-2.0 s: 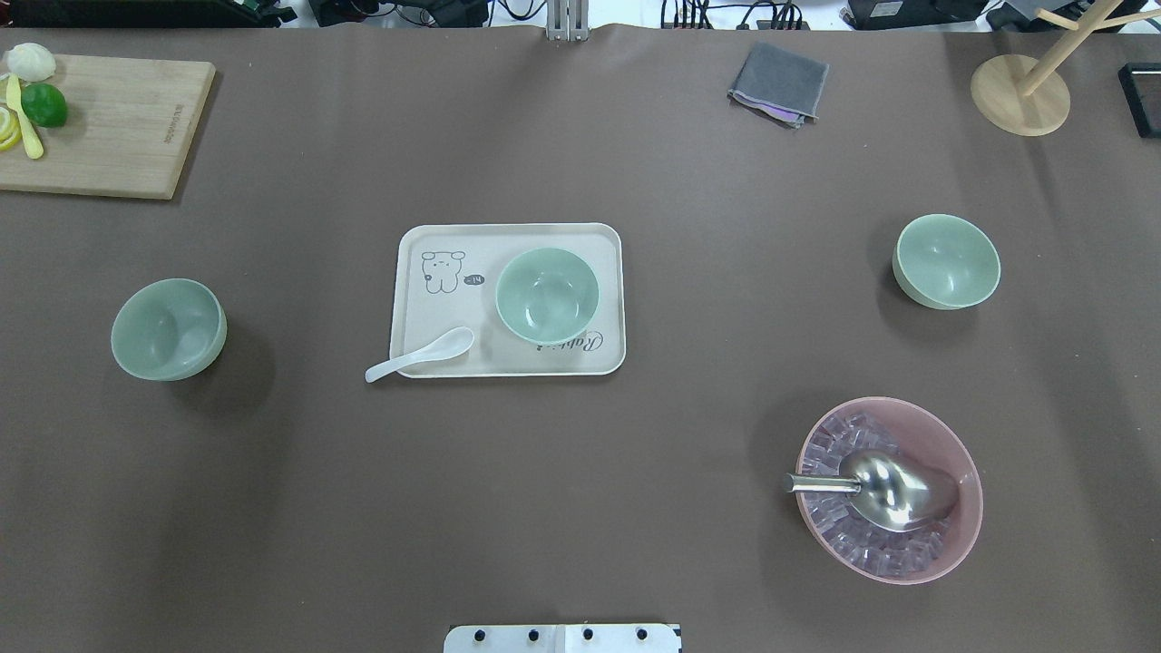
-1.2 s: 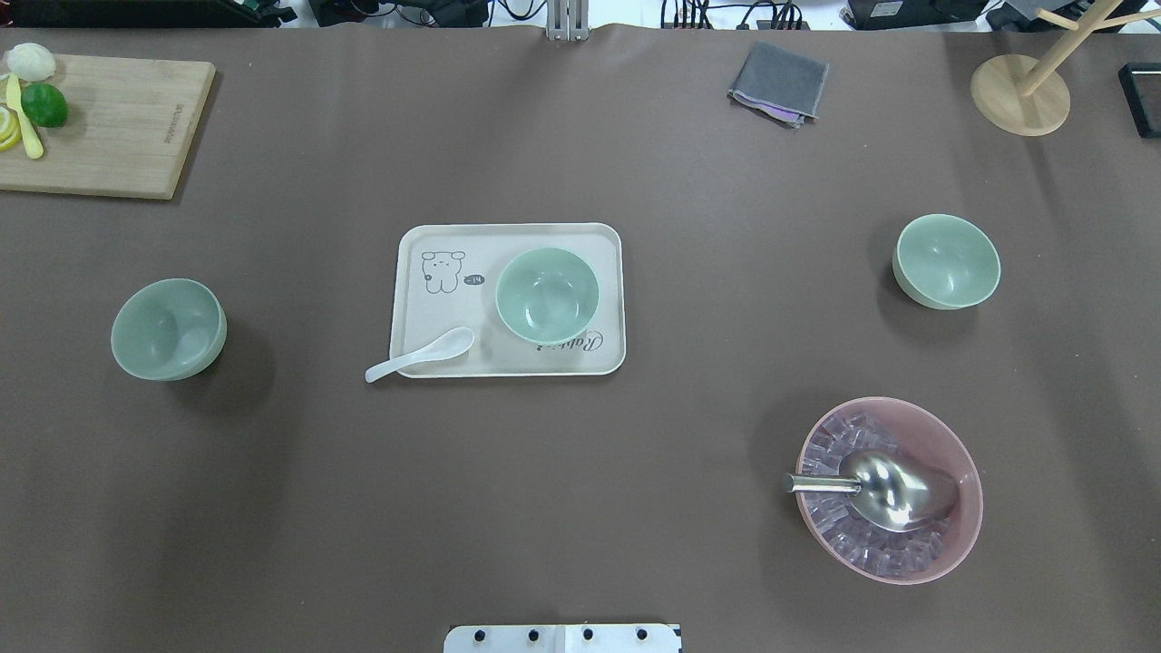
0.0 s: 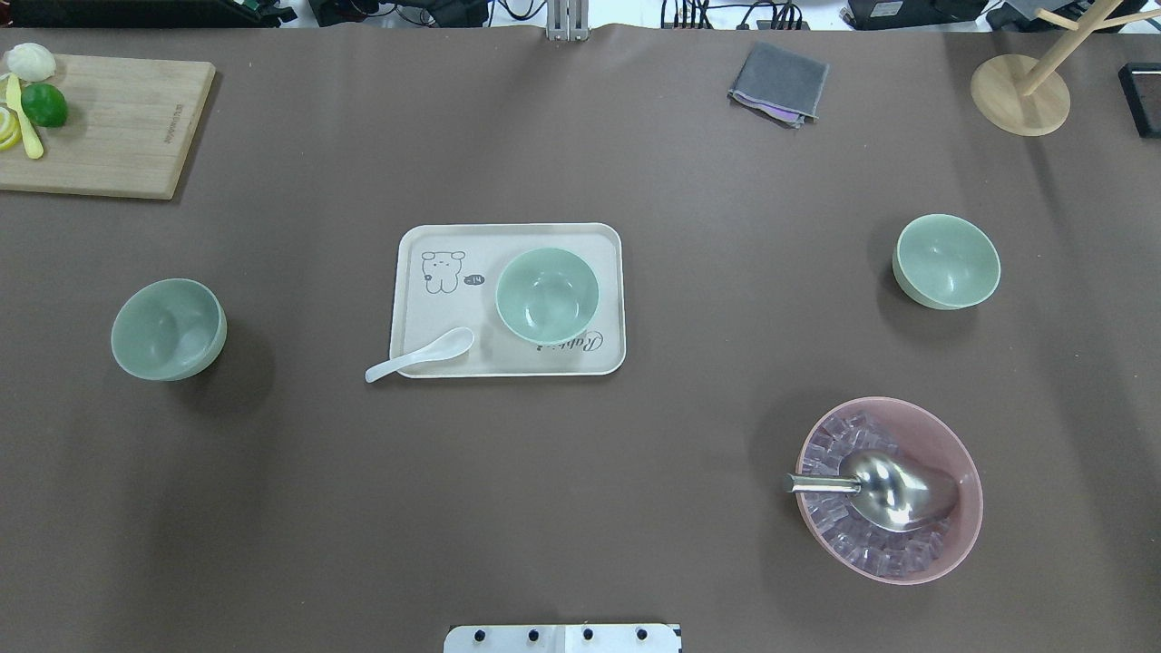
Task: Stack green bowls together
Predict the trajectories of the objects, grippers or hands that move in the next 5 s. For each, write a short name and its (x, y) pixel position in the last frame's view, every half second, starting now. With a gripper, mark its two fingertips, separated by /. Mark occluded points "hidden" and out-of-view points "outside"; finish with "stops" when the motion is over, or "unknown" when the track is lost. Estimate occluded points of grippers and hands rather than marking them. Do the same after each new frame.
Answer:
robot's left gripper: outside outside outside (34, 222)/(99, 229) (59, 273)/(122, 275) (74, 314)/(132, 319) (99, 326)/(135, 329) (117, 327)/(131, 329) stops
robot's right gripper: outside outside outside (1079, 217)/(1154, 217) (1074, 219)/(1149, 219) (1078, 221)/(1153, 220) stops

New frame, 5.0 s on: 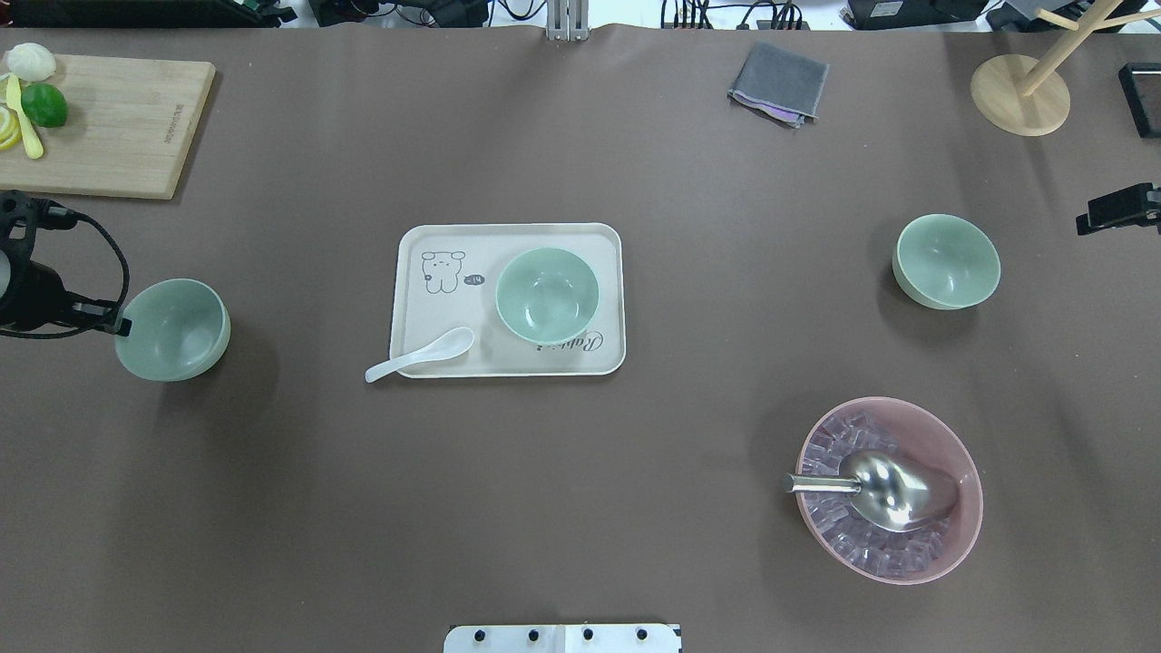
green bowl: (174, 330) (236, 308) (298, 285) (359, 263) (491, 273) (546, 283) stops
robot's left gripper: (121, 327)/(128, 328) (126, 324)/(129, 324) (171, 286)/(173, 286) (306, 259)/(309, 259) (436, 273)/(439, 272) (494, 282)/(497, 282) stops

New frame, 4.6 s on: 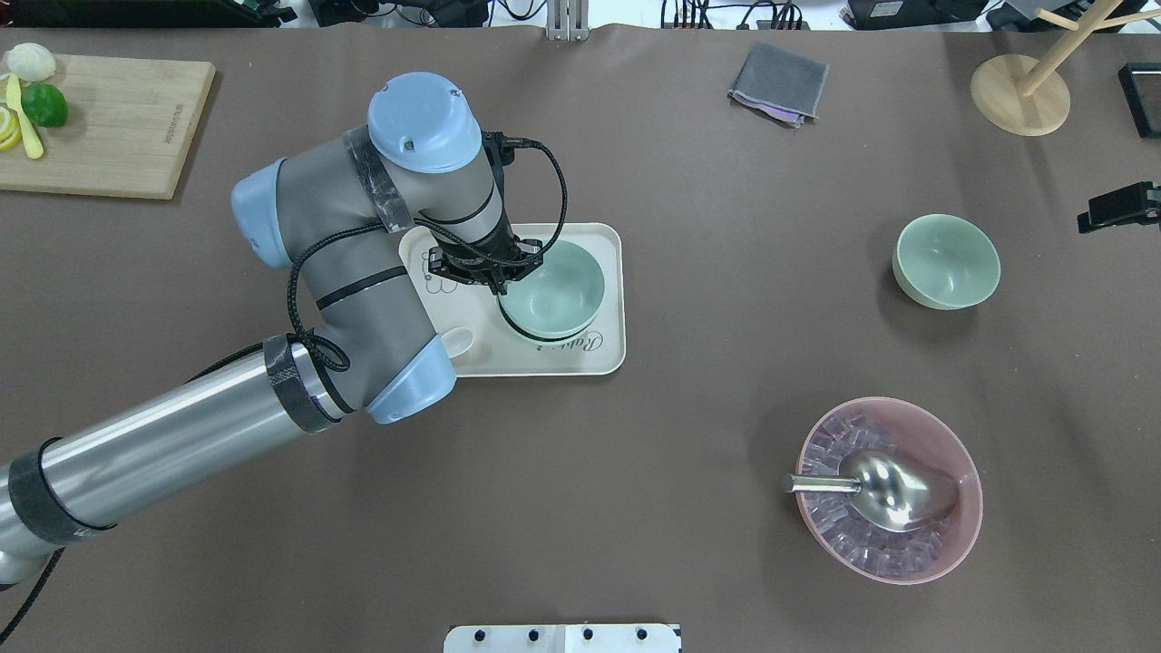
robot's left gripper: (499, 286)/(501, 286) (498, 287)/(501, 287) (498, 287)/(500, 287) (499, 286)/(502, 286) (499, 287)/(503, 287) (483, 286)/(522, 284) (434, 273)/(503, 271) (257, 223)/(334, 238) outside/(35, 233) outside outside
robot's right gripper: (1084, 224)/(1159, 222) (1084, 223)/(1159, 222) (1084, 224)/(1159, 222) (1084, 224)/(1159, 222) (1084, 224)/(1159, 222) (1084, 223)/(1159, 222) (1076, 217)/(1151, 217) (1053, 210)/(1127, 216) (1011, 214)/(1086, 222) (986, 250)/(1058, 251) (988, 260)/(1050, 260)

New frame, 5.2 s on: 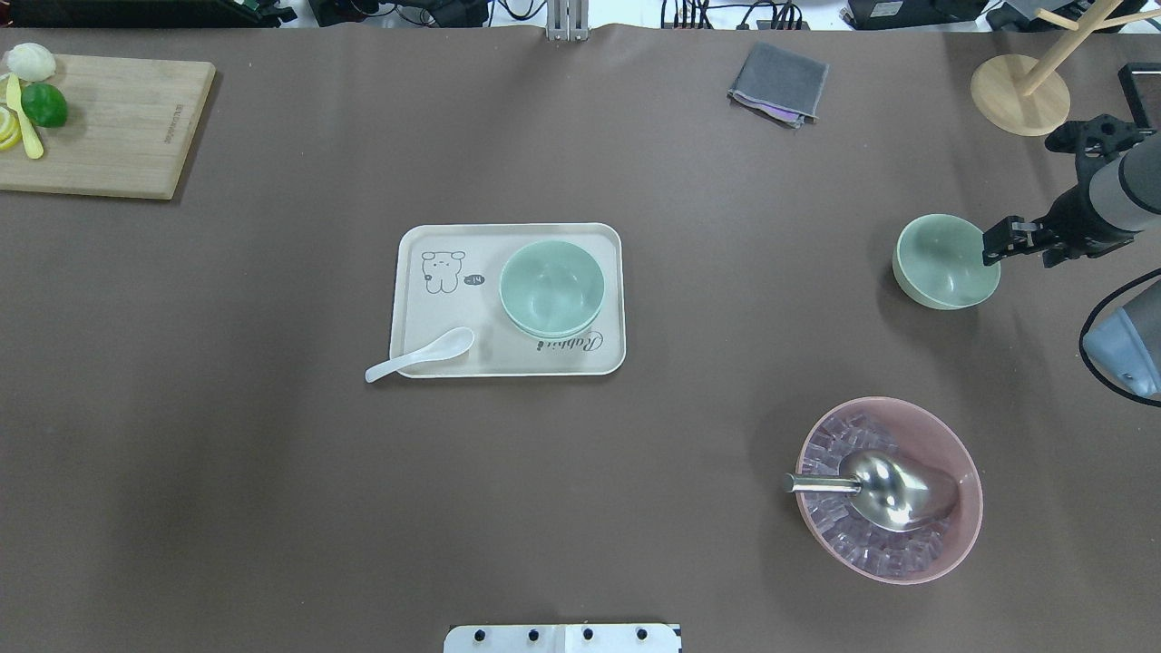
green bowl: (945, 261) (945, 261) (945, 261) (947, 261) (949, 261) (947, 261) (945, 261) (945, 261) (945, 261) (941, 258) (902, 231)
robot's right gripper: (987, 258)/(1046, 260) (990, 258)/(1032, 261) (986, 256)/(1004, 257) (984, 259)/(1001, 260) (984, 259)/(1002, 261) (986, 260)/(1004, 262) (988, 261)/(1006, 263) (987, 261)/(1004, 262) (986, 262)/(1001, 264) (987, 263)/(994, 263) (957, 238)/(960, 239)

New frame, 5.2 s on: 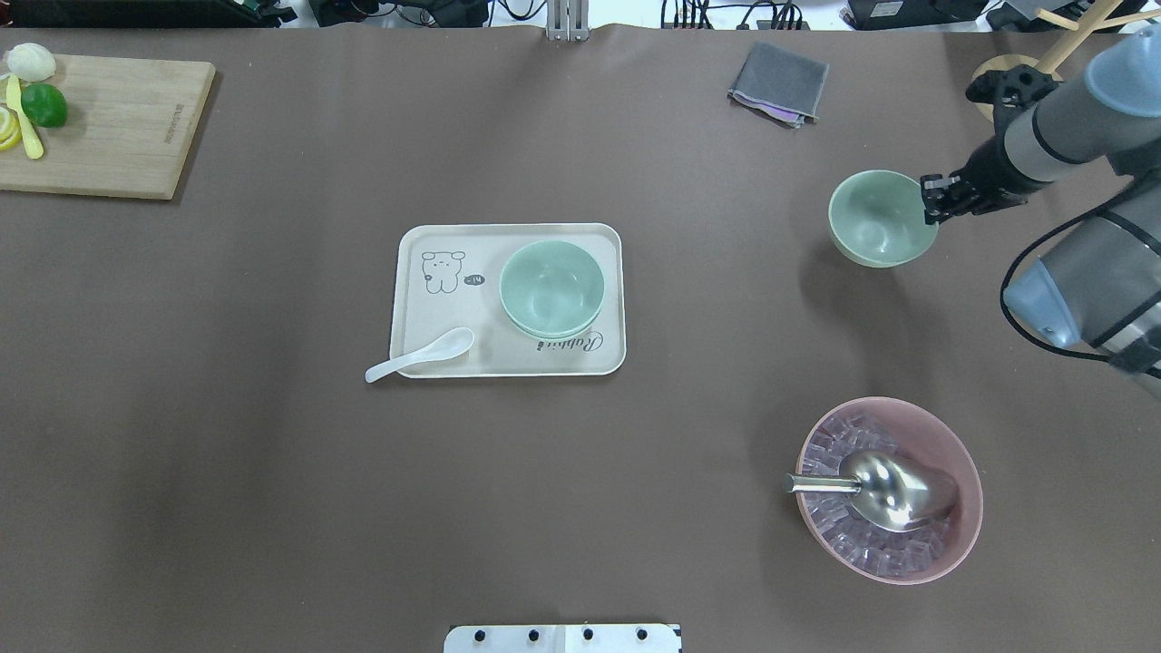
green bowl: (883, 218) (782, 230) (681, 242) (596, 261) (561, 291) (554, 279) (555, 262) (556, 266) (553, 272) stops
robot's right gripper: (929, 218)/(933, 219) (812, 189)/(815, 189) (722, 216)/(725, 216) (651, 263)/(655, 264) (617, 294)/(621, 295) (613, 279)/(617, 279) (608, 258)/(612, 258) (612, 261)/(616, 262) (608, 268)/(612, 268) (602, 272)/(606, 273) (603, 276)/(606, 276)

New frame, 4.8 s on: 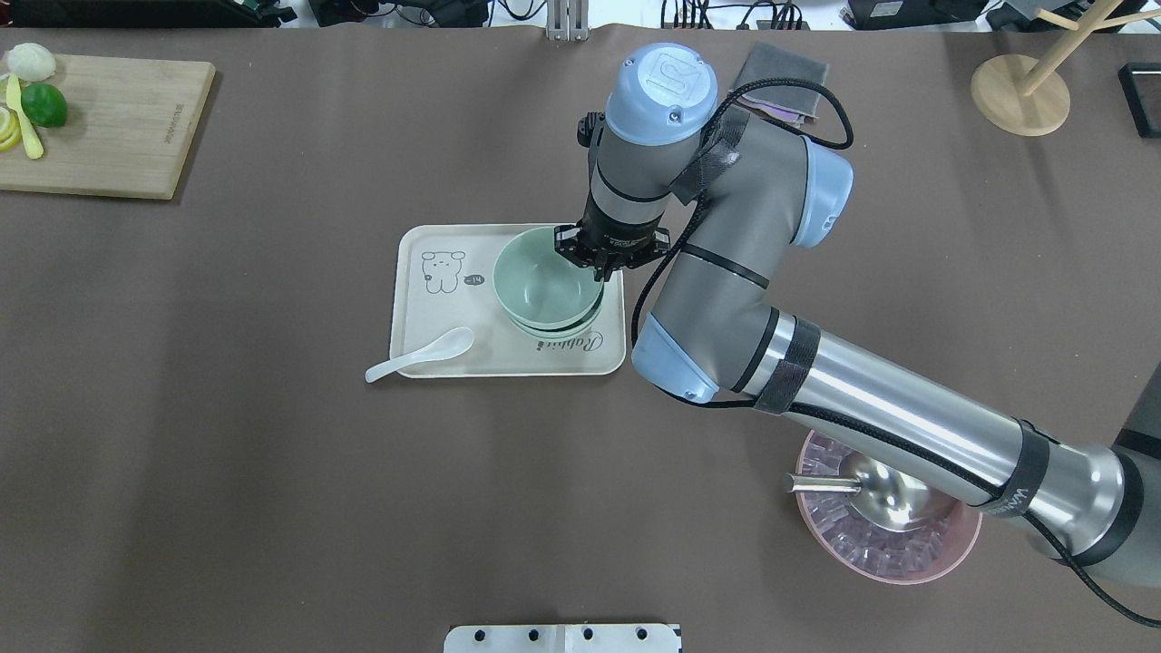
robot's right gripper: (601, 274)/(605, 274) (604, 277)/(608, 277) (604, 278)/(607, 278) (602, 277)/(606, 277) (599, 277)/(607, 277) (579, 240)/(641, 239) (742, 188)/(809, 176) (1006, 202)/(1072, 176) outside outside outside

